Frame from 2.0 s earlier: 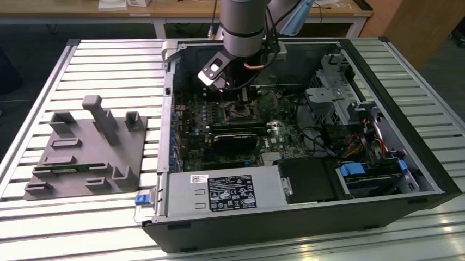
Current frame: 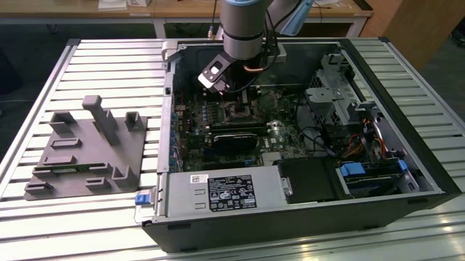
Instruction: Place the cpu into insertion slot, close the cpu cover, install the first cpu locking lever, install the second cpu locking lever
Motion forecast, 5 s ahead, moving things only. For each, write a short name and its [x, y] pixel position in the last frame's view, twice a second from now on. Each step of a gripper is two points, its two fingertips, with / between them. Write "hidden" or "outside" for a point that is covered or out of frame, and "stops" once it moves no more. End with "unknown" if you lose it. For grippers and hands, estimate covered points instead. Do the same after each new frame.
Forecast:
gripper: [240, 114]/[240, 114] [240, 114]/[240, 114] [240, 114]/[240, 113] [241, 111]/[241, 111] [241, 107]/[241, 106] [242, 102]/[242, 102] [242, 99]/[242, 99] stops

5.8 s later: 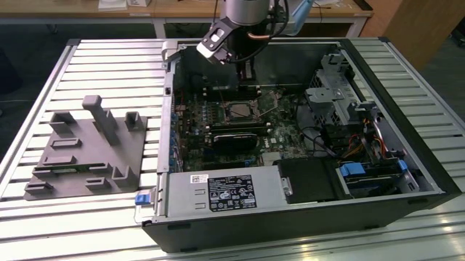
gripper: [243, 95]/[243, 95] [247, 95]/[247, 95] [252, 94]/[252, 94] [259, 94]/[259, 94] [266, 94]/[266, 93] [274, 93]/[274, 93] [282, 92]/[282, 92] [282, 92]/[282, 92] [283, 94]/[283, 94] [283, 96]/[283, 96] [285, 98]/[285, 98]

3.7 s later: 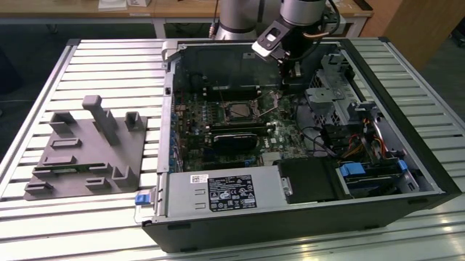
gripper: [282, 93]/[282, 93] [283, 95]/[283, 94] [284, 97]/[284, 97] [285, 99]/[285, 99] [284, 102]/[284, 102] [284, 104]/[284, 104] [284, 104]/[284, 104] [282, 104]/[282, 104] [278, 105]/[278, 105] [274, 105]/[274, 105] [269, 105]/[269, 105]

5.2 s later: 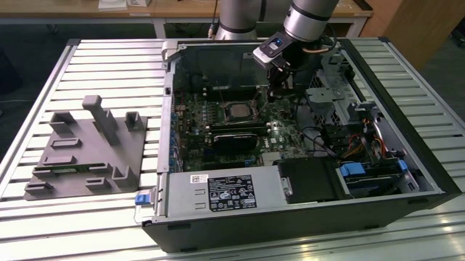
metal CPU socket cover: [260, 100] [258, 100] [255, 99] [252, 99] [246, 104] [240, 110] stops
gripper: [268, 105]/[268, 105] [265, 105]/[265, 105] [263, 106]/[263, 106] [260, 107]/[260, 107] [256, 108]/[256, 108] [254, 109]/[254, 108] [253, 110]/[253, 110] [250, 110]/[250, 110] [248, 109]/[248, 109] [247, 110]/[247, 110] [243, 111]/[243, 110]

